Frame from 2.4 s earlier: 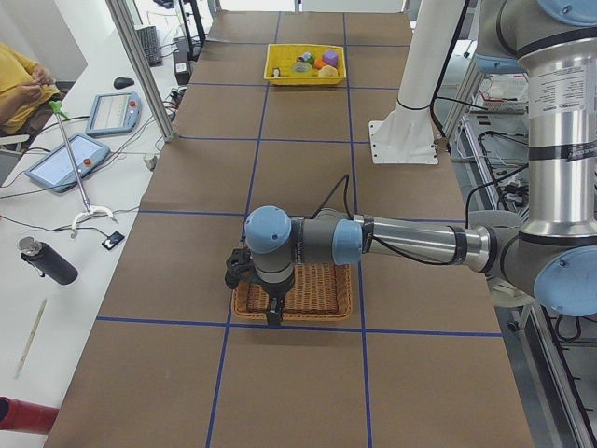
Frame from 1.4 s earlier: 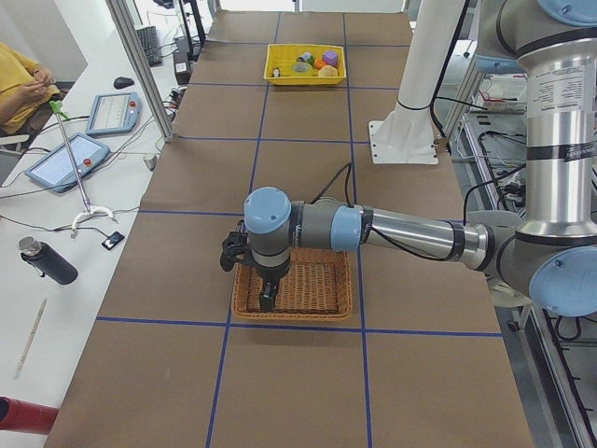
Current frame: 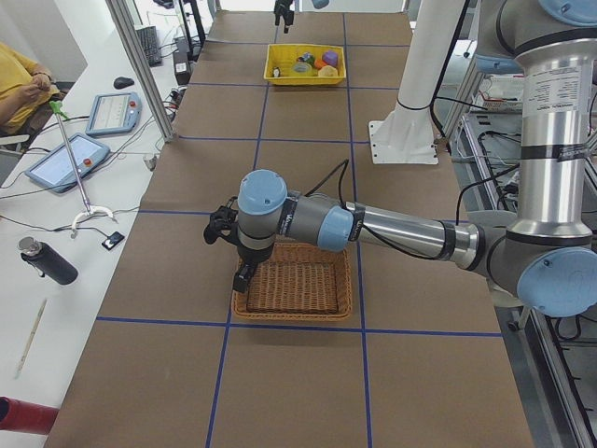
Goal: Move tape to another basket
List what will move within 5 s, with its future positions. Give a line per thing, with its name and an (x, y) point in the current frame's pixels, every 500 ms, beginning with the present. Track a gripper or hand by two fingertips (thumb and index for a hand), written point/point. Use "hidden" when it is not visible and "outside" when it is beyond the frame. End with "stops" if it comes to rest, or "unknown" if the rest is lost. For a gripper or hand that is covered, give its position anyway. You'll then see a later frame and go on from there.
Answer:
yellow tape roll: (301, 69) (301, 69) (301, 69) (301, 69) (295, 67) (285, 63) (274, 59) (273, 71) (274, 89) (279, 98) (285, 108)
robot's left gripper: (243, 288)/(259, 258) (243, 288)/(258, 258) (243, 288)/(258, 258) (243, 288)/(258, 258) (243, 288)/(259, 259) (244, 288)/(259, 259) (240, 282)/(256, 253) (224, 258)/(245, 233) (219, 219)/(242, 200) (227, 184)/(246, 165) (237, 163)/(249, 143)
robot's right gripper: (285, 35)/(277, 28) (292, 59)/(283, 50) (298, 69)/(288, 61) (297, 71)/(291, 67) (293, 66)/(290, 64) (281, 52)/(279, 50) (268, 52)/(266, 50) (266, 69)/(264, 67) (270, 85)/(268, 83) (274, 93)/(271, 90) (276, 103)/(273, 100)

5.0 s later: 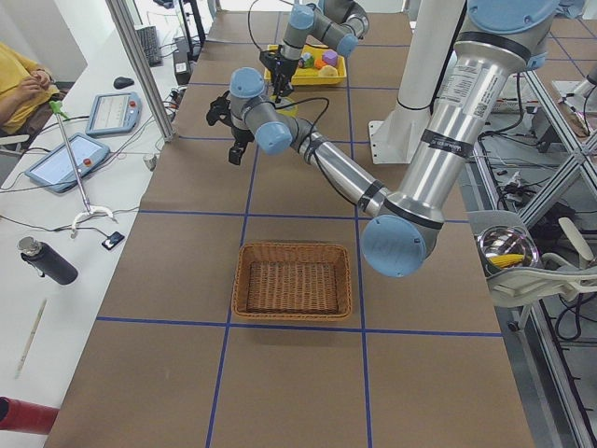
hand on the left: (37, 77)/(44, 84) (81, 77)/(89, 83) (124, 76)/(133, 81) (124, 74)/(133, 80) (123, 73)/(133, 80) (123, 73)/(133, 80) (123, 73)/(133, 80) (123, 73)/(133, 80) (123, 73)/(133, 80) (125, 67)/(133, 74) (126, 62)/(133, 68)
hand on the right: (35, 75)/(43, 85) (47, 76)/(54, 83) (58, 77)/(65, 81) (70, 79)/(76, 80) outside outside outside outside outside outside outside
robot's left gripper: (237, 163)/(249, 143) (246, 153)/(256, 134) (250, 148)/(260, 129) (260, 139)/(270, 118) (269, 132)/(280, 110) (274, 129)/(285, 107) (276, 128)/(286, 105) (277, 125)/(288, 102) (280, 121)/(287, 105) stops
robot's right gripper: (276, 103)/(273, 100) (279, 114)/(277, 110) (281, 113)/(279, 110) (280, 112)/(278, 109) (278, 110)/(276, 108) (278, 110)/(275, 108) (279, 109)/(277, 108) (283, 111)/(280, 110) (284, 110)/(281, 109) (286, 108)/(278, 105) (292, 103)/(281, 100)

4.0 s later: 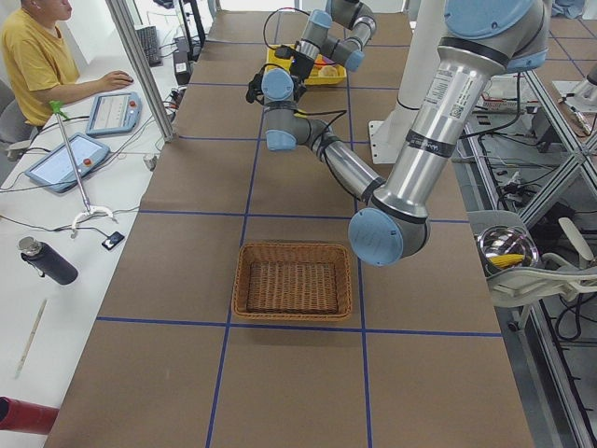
yellow tape roll: (289, 109) (288, 113) (287, 116) (284, 136) (279, 178) (273, 219) (270, 236) (266, 249) (263, 261) (280, 264) (284, 266)
hand on the left: (123, 73)/(133, 80) (125, 67)/(133, 74) (126, 62)/(133, 68) (127, 59)/(134, 65) (128, 60)/(135, 65) (129, 61)/(136, 66) (128, 60)/(136, 66) (128, 60)/(136, 66) (128, 60)/(135, 65) (113, 40)/(120, 42) (118, 59)/(127, 64)
robot's left gripper: (280, 121)/(287, 105) (283, 118)/(289, 105) (282, 121)/(289, 108) (277, 138)/(282, 124) (270, 172)/(273, 156) (279, 224)/(278, 207) (286, 256)/(285, 239) (283, 276)/(284, 256) (279, 283)/(281, 254) (261, 276)/(265, 245) (239, 278)/(249, 245)
robot's right gripper: (284, 110)/(281, 109) (286, 108)/(278, 105) (292, 103)/(281, 100) (279, 92)/(271, 88) (258, 77)/(254, 72) (246, 64)/(245, 55) (245, 54)/(243, 46) (245, 52)/(243, 44) (245, 51)/(243, 43) (243, 43)/(241, 35) (248, 26)/(245, 17)

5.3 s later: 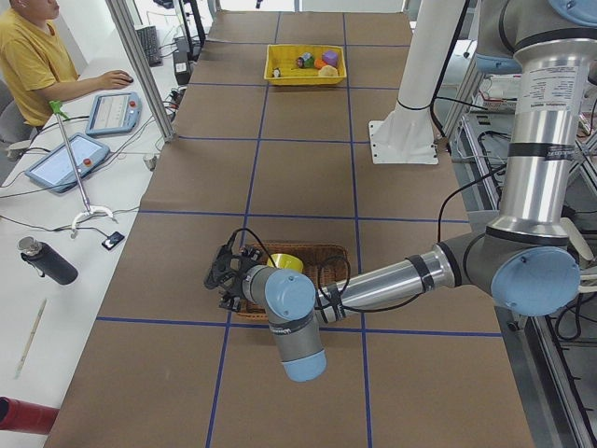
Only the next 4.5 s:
robot's left gripper: (223, 290)/(237, 257) (212, 309)/(229, 276) (209, 356)/(228, 322) (235, 378)/(246, 341) (257, 368)/(264, 331) (266, 348)/(271, 312) (266, 336)/(271, 300) (270, 329)/(275, 293) stops
robot's right gripper: (257, 11)/(254, 2) outside outside (290, 2)/outside (291, 5)/outside stops

